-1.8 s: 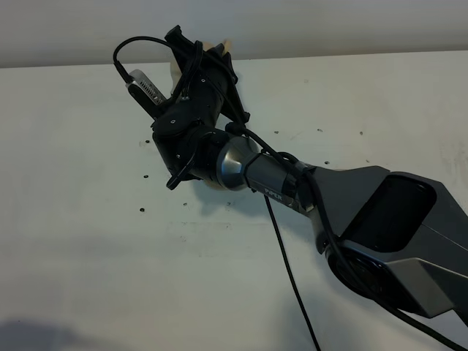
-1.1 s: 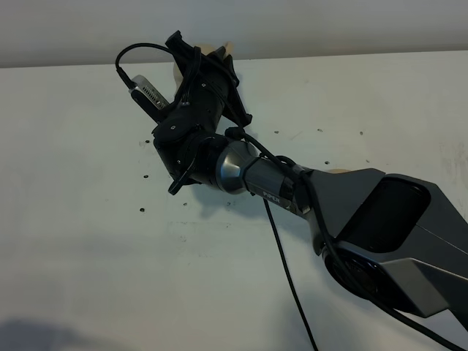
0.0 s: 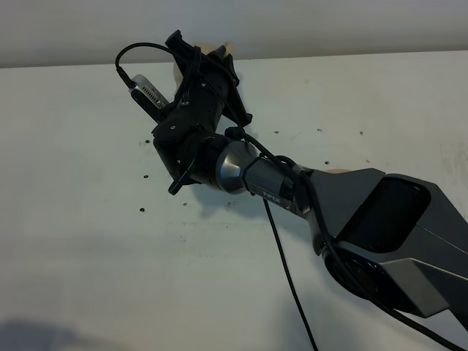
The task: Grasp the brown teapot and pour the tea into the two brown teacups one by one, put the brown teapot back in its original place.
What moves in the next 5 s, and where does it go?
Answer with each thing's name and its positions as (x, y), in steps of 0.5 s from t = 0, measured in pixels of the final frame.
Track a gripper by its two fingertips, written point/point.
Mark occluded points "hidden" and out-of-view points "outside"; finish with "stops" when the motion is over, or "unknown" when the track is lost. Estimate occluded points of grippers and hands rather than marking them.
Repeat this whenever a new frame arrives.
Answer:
brown teapot: (203, 72) (203, 72) (203, 73) (204, 74) (206, 79) hidden (205, 124) (206, 127) (207, 130) (216, 100) (255, 124)
black robot gripper: (222, 47)/(230, 55) (223, 47)/(230, 55) (224, 47)/(231, 55) (225, 49)/(232, 58) (228, 55)/(234, 64) (232, 80)/(236, 89) (233, 114)/(234, 124) (236, 124)/(235, 133) (239, 129)/(237, 138) (252, 99)/(249, 109) (290, 125)/(287, 135)

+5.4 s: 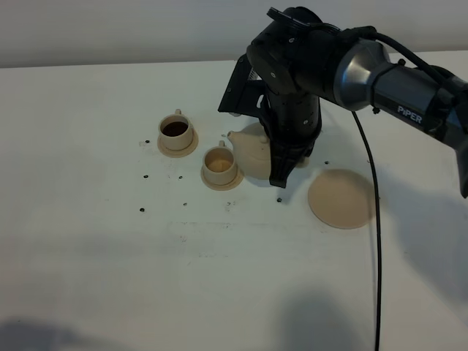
brown teapot: (263, 153) (270, 156) (270, 137) hidden (260, 141) (254, 141) (248, 140) (241, 134) (239, 127) (246, 121) (247, 123)
black robot gripper: (300, 152)/(295, 162) (306, 159)/(301, 168) (304, 137)/(301, 147) (292, 135)/(292, 144) (293, 136)/(296, 145) (288, 135)/(290, 145) (282, 135)/(285, 144) (273, 127)/(277, 136) (271, 117)/(276, 126) (277, 109)/(282, 119) (277, 111)/(282, 120)

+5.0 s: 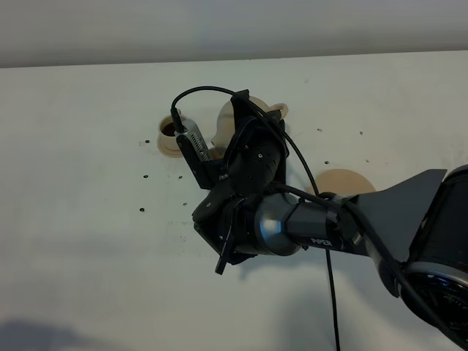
brown teapot: (247, 123) (249, 125) (257, 122) (259, 119) (256, 116) (253, 116) (251, 116) stops
black robot gripper: (277, 110)/(282, 120) (277, 112)/(282, 121) (285, 107)/(290, 116) (286, 103)/(292, 112) (282, 99)/(289, 108) (279, 98)/(286, 107) (276, 97)/(283, 105) stops

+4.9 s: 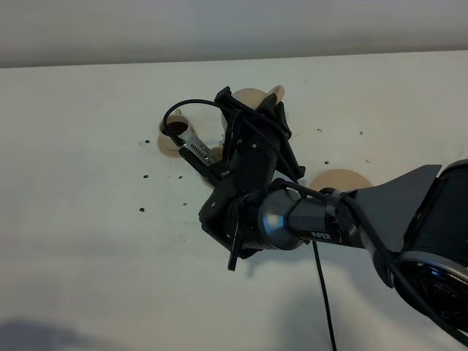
brown teapot: (249, 115) (250, 116) (250, 116) (249, 116) (248, 117) (247, 117) (246, 116) (244, 112) (244, 112) (241, 113) (239, 111)
black robot gripper: (273, 94)/(282, 102) (273, 94)/(282, 102) (273, 94)/(282, 102) (272, 94)/(281, 103) (270, 94)/(279, 103) (270, 94)/(278, 103) (268, 93)/(277, 101) (265, 88)/(274, 96) (265, 88)/(274, 96) (261, 89)/(271, 96) (260, 87)/(269, 94)

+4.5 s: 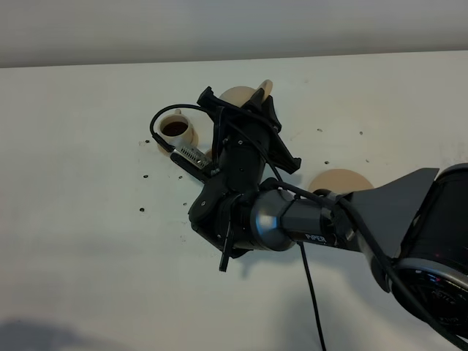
brown teapot: (241, 113) (239, 111) (238, 109) (237, 106) (237, 106) (235, 108) (236, 106) (238, 99) (258, 105) (243, 137) (241, 160)
black robot gripper: (261, 89)/(271, 97) (260, 87)/(269, 94) (258, 84)/(268, 91) (257, 81)/(266, 89) (256, 81)/(266, 89) (254, 82)/(264, 89) (256, 81)/(265, 89) (261, 77)/(270, 85) (290, 92)/(294, 101) (280, 133)/(279, 142) (279, 159)/(276, 169)

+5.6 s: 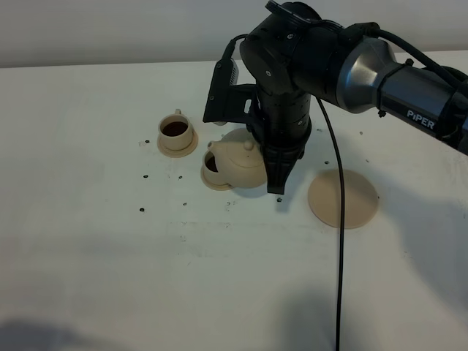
brown teapot: (245, 162) (258, 150) (326, 167) (342, 189) (349, 193) stops
black robot gripper: (282, 162)/(278, 172) (295, 151)/(291, 161) (363, 172)/(358, 181) (374, 197)/(367, 205) (381, 202)/(374, 210) (377, 202)/(370, 210) (378, 200)/(370, 208) (386, 193)/(373, 202) (394, 185)/(377, 196) outside outside

